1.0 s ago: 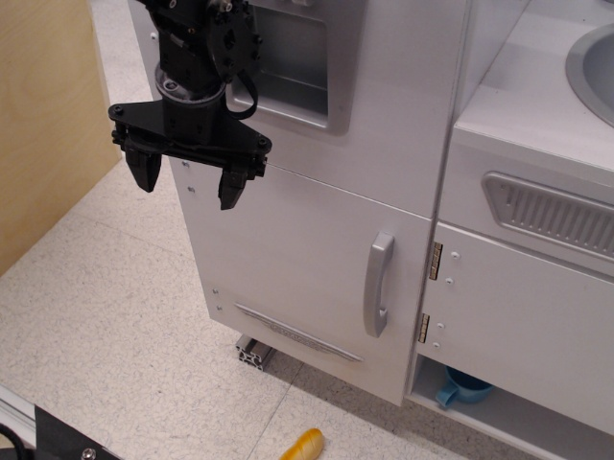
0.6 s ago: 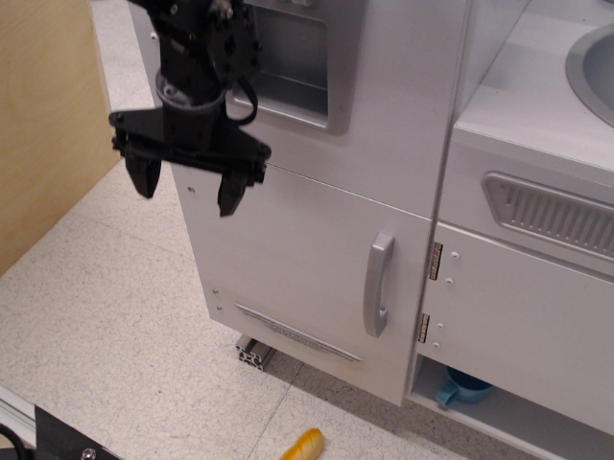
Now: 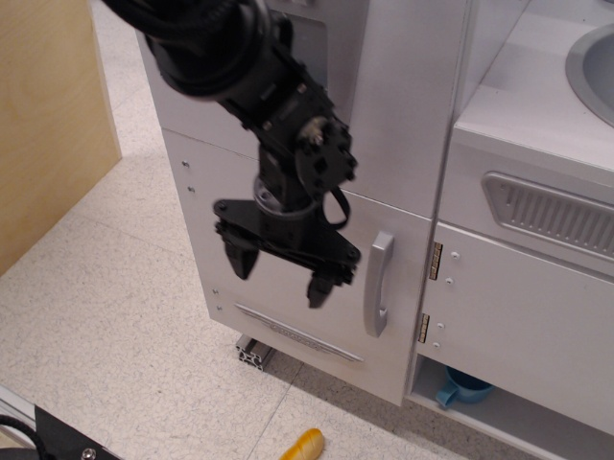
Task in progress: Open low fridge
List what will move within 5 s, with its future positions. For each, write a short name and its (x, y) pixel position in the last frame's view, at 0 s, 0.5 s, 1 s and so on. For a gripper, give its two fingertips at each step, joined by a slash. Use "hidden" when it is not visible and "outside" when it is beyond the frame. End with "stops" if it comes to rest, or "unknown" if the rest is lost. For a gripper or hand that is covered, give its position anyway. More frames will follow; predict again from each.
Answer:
white lower fridge door: (303, 264) (303, 264) (303, 264) (303, 264) (287, 280) (268, 301) (263, 306) (261, 307) (258, 310) (202, 328) (168, 339)
black robot gripper: (243, 279)/(315, 307) (307, 294)/(376, 322) (332, 280)/(397, 305) (351, 287)/(382, 299) (307, 294)/(342, 312) (248, 301)/(296, 330) (270, 284)/(331, 317) (313, 261)/(386, 296) (312, 290)/(382, 317) (228, 299)/(294, 327) (178, 304)/(242, 333)

